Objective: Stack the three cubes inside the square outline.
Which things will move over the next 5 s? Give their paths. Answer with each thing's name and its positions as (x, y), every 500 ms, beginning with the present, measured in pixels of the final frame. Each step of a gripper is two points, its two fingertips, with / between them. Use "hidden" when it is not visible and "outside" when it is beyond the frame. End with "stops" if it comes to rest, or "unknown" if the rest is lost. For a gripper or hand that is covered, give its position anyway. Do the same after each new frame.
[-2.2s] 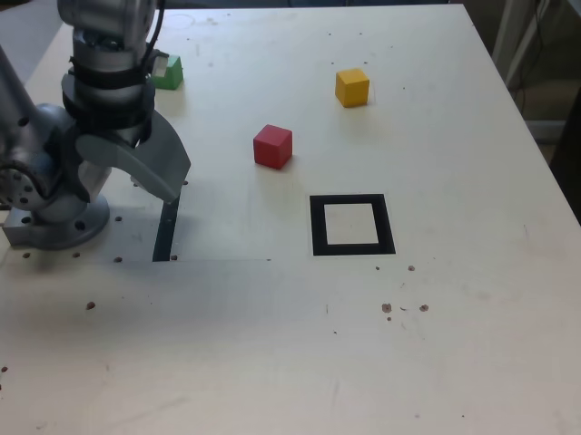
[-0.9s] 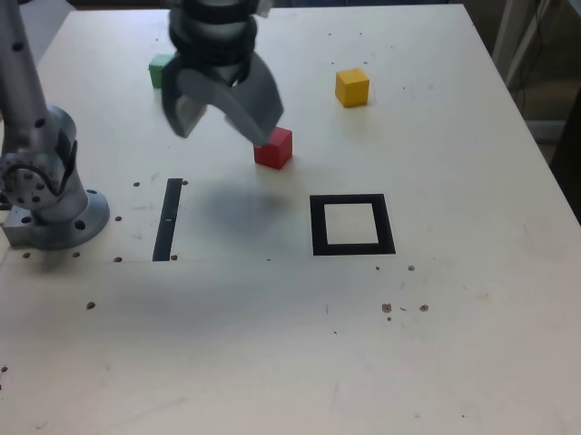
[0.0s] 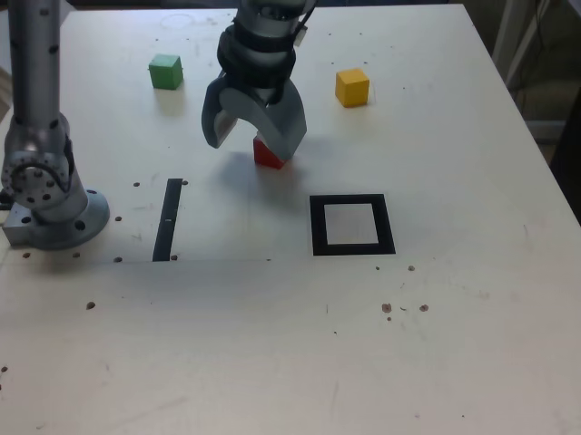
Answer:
red cube: (273, 147) (273, 147) (273, 148) (268, 141) (270, 141) (290, 167) (315, 185) (340, 202) (348, 211) stops
gripper: (284, 173)/(227, 144) (282, 171)/(241, 149) (278, 167)/(255, 156) (266, 158)/(255, 153) (264, 148)/(251, 144) (306, 191)/(291, 188) (342, 198)/(327, 196) (345, 220)/(329, 218) (352, 226)/(334, 224) (400, 229)/(325, 217) (407, 192)/(327, 183)

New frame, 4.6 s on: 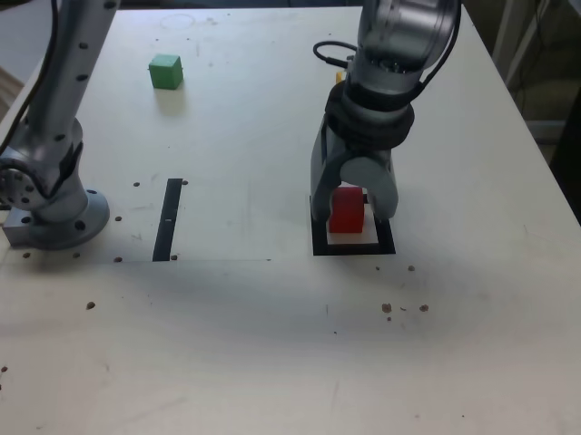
yellow cube: (352, 88) (352, 88) (352, 88) (352, 88) (352, 88) (352, 88) (356, 90) (357, 89) (346, 79) (334, 109) (330, 150)
gripper: (402, 221)/(326, 209) (408, 173)/(327, 165) (414, 93)/(341, 90) (406, 63)/(344, 62) (384, 88)/(328, 82) (370, 93)/(334, 89) (357, 97)/(346, 97) (356, 99)/(350, 99) (340, 83)/(332, 82) (327, 120)/(319, 119) (323, 166)/(314, 164)

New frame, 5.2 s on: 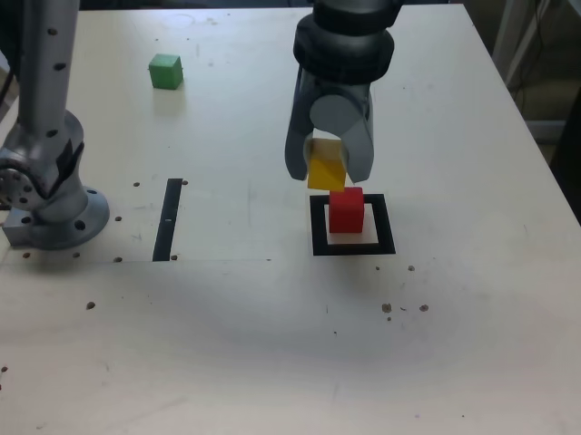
yellow cube: (328, 165) (340, 178) (344, 186) stops
gripper: (325, 174)/(315, 172) (337, 189)/(327, 188) (364, 199)/(330, 195) (406, 199)/(327, 189) (396, 169)/(314, 160) (334, 97)/(257, 90) (276, 65)/(205, 54) (217, 38)/(151, 28) (193, 45)/(131, 28) (194, 60)/(136, 44) (192, 78)/(136, 62)

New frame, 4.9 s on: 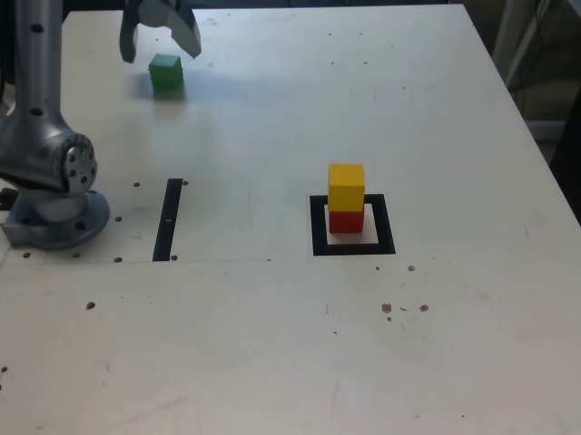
green cube: (166, 72) (167, 72) (168, 71) (171, 70) (184, 63) (210, 66) (229, 56) (267, 49) (319, 72) (332, 107) (347, 136)
gripper: (193, 75)/(136, 58) (196, 87)/(143, 73) (178, 89)/(156, 85) (171, 85)/(160, 83) (186, 80)/(175, 79) (217, 82)/(206, 80) (235, 72)/(223, 70) (275, 67)/(260, 65) (324, 90)/(309, 89) (333, 126)/(318, 124) (346, 151)/(331, 149)

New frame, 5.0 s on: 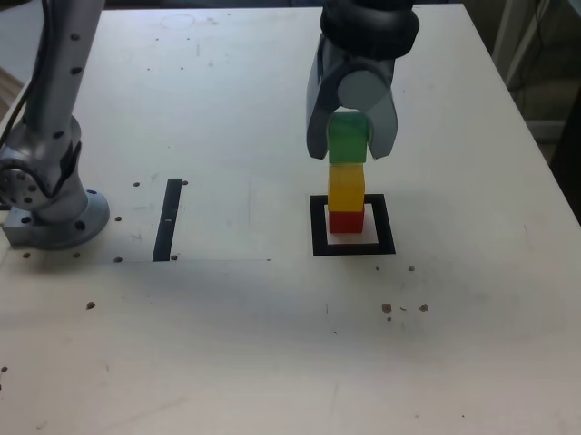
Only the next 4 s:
green cube: (348, 138) (350, 157) (353, 152) (347, 156) (345, 159) (350, 160) stops
gripper: (346, 154)/(331, 151) (347, 173)/(332, 171) (350, 169)/(335, 166) (346, 173)/(329, 170) (383, 183)/(324, 170) (404, 184)/(325, 166) (398, 156)/(316, 141) (310, 133)/(221, 114) (199, 171)/(110, 151)

